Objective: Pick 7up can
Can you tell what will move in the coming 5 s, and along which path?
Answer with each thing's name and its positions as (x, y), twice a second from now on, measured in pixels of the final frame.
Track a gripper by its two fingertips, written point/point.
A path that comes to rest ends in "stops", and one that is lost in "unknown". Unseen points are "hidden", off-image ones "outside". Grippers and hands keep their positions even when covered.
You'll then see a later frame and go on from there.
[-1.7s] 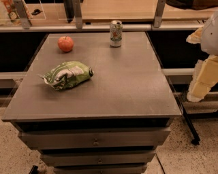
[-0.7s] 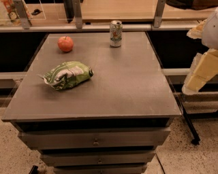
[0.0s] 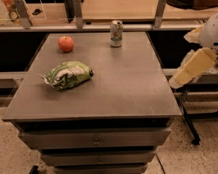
robot gripper: (172, 84)/(186, 37) (161, 80)/(181, 44) (153, 74)/(174, 49) (148, 67)/(168, 50) (145, 60)/(162, 48) (145, 58)/(162, 45) (152, 54)/(168, 39) (159, 51)/(175, 34) (152, 52)/(168, 35) (142, 52)/(158, 35) (129, 49)/(145, 34)

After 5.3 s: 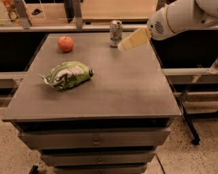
robot gripper: (120, 47)/(136, 33) (119, 47)/(132, 34) (119, 47)/(130, 35) (116, 46)/(127, 35) (114, 48)/(124, 36) (111, 48)/(121, 36) (110, 50)/(118, 37) (112, 48)/(119, 36) (114, 47)/(120, 36) (111, 44)/(118, 34) (106, 45)/(113, 34)

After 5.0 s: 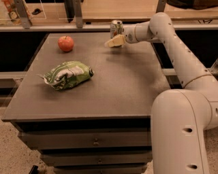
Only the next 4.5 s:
7up can: (116, 34) (115, 34) (113, 34) (114, 31) (115, 29) (117, 25) (120, 19) (123, 14) stops
robot gripper: (106, 45)/(113, 34) (104, 45)/(109, 35) (104, 43)/(107, 37) (105, 41)/(108, 35) (107, 39)/(109, 34) (109, 36)/(111, 31) (112, 31)/(113, 25) (114, 26)/(116, 21) stops

